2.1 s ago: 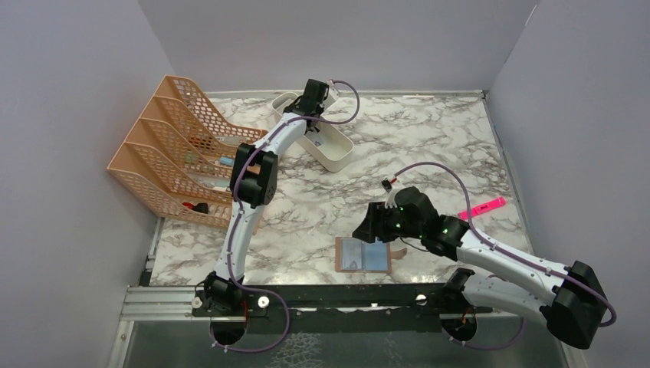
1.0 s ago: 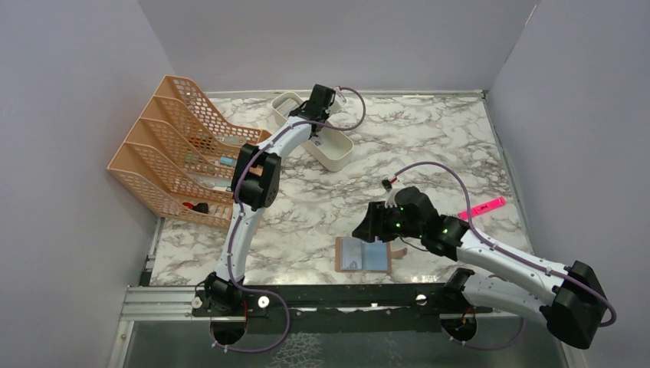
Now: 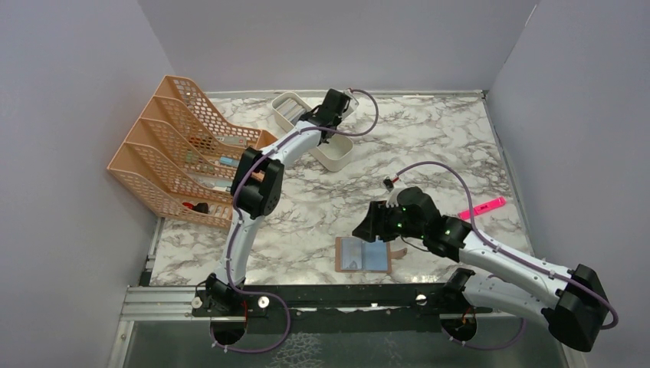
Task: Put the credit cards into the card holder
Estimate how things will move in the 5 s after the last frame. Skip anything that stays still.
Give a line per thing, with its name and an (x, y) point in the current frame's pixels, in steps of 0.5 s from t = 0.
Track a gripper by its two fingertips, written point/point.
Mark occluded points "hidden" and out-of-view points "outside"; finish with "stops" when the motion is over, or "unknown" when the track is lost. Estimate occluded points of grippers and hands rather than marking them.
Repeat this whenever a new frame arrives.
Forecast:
grey credit card with black stripe: hidden hidden hidden (327, 174) (336, 201) (345, 229) (351, 246) (353, 250) (354, 253) (359, 253) (364, 255)
robot's left gripper: (313, 124)/(313, 124) (312, 119)/(312, 119) (319, 127)/(319, 127) (326, 167)/(326, 167) (336, 217)/(336, 217) (343, 228)/(343, 228) (349, 238)/(349, 238) (350, 243)/(350, 243) (351, 248)/(351, 248) (354, 249)/(354, 249) (364, 251)/(364, 251)
robot's right gripper: (353, 232)/(366, 230) (354, 231)/(367, 229) (356, 232)/(368, 231) (365, 240)/(378, 241) (371, 248)/(384, 250) (377, 250)/(391, 253) stops

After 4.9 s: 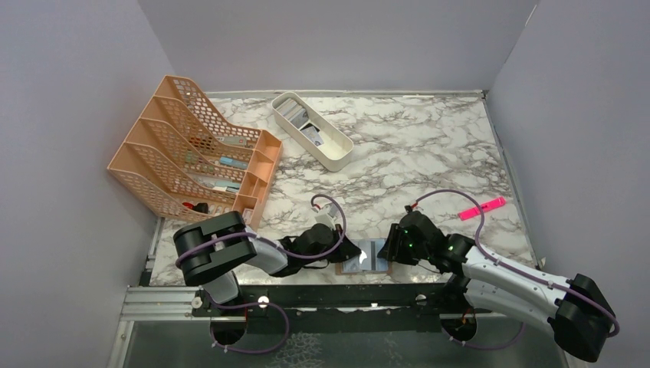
robot's left gripper: (361, 251)/(361, 251) (364, 252)/(368, 252) (362, 254)/(369, 253) (357, 252)/(368, 253) (333, 246)/(349, 247) (332, 251)/(349, 251) (337, 249)/(352, 249) (355, 243)/(367, 244) (363, 243)/(375, 245) (373, 239)/(384, 242) (373, 237)/(383, 241)
robot's right gripper: (379, 254)/(391, 257) (377, 255)/(387, 257) (376, 256)/(386, 258) (376, 256)/(386, 259) (373, 252)/(386, 255) (370, 252)/(384, 255) (364, 251)/(377, 253) (369, 252)/(380, 254) (377, 242)/(391, 245) (388, 237)/(402, 241) (381, 239)/(392, 241)

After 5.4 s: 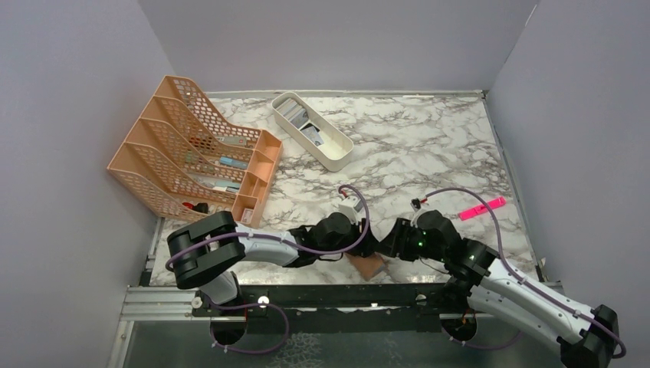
robot's left gripper: (370, 240)/(381, 243) (363, 241)/(374, 245) (367, 209)/(377, 212) (358, 238)/(359, 238) (359, 249)/(359, 249) (359, 250)/(359, 250) (363, 253)/(364, 254) (358, 254)/(359, 254) (362, 253)/(363, 253) stops
robot's right gripper: (374, 249)/(384, 251) (369, 250)/(376, 252) (371, 256)/(377, 257) (376, 250)/(383, 251) (379, 235)/(386, 236) (376, 229)/(383, 229) (374, 238)/(379, 238) (375, 236)/(380, 236) (384, 230)/(387, 230) (374, 237)/(377, 237) (374, 244)/(376, 244)

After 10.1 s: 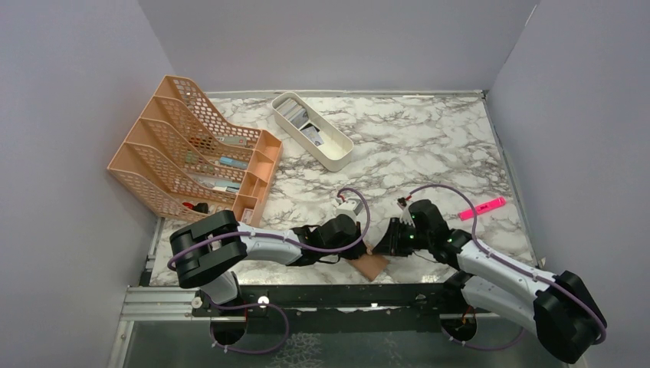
brown leather card holder: (368, 262) (367, 262) (367, 261) (367, 262) (369, 261) (366, 255) (361, 248) stops
robot's left gripper: (365, 249)/(366, 249) (360, 247)/(363, 248) (360, 243)/(366, 244) (366, 242)/(369, 243) (350, 260)/(358, 261) (354, 255)/(360, 256) (348, 237)/(354, 238) (347, 246)/(354, 247) (353, 245)/(357, 246) stops
robot's right gripper: (374, 251)/(376, 251) (375, 248)/(377, 248) (375, 247)/(377, 247) (376, 249)/(378, 249) (375, 249)/(378, 250) (376, 249)/(378, 250) (371, 248)/(374, 249) (373, 247)/(376, 248) (379, 235)/(388, 237) (385, 240)/(394, 245) (386, 242)/(395, 248)

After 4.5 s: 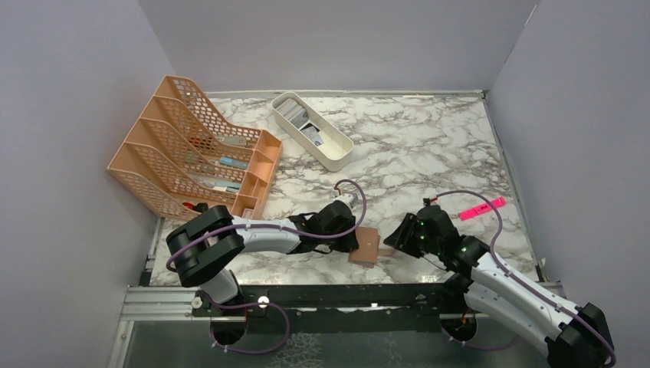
robot's right gripper: (385, 240)/(395, 245) (386, 243)/(394, 248) (379, 244)/(383, 246) (374, 245)/(378, 246) (372, 244)/(376, 245) (370, 242)/(374, 243) stops

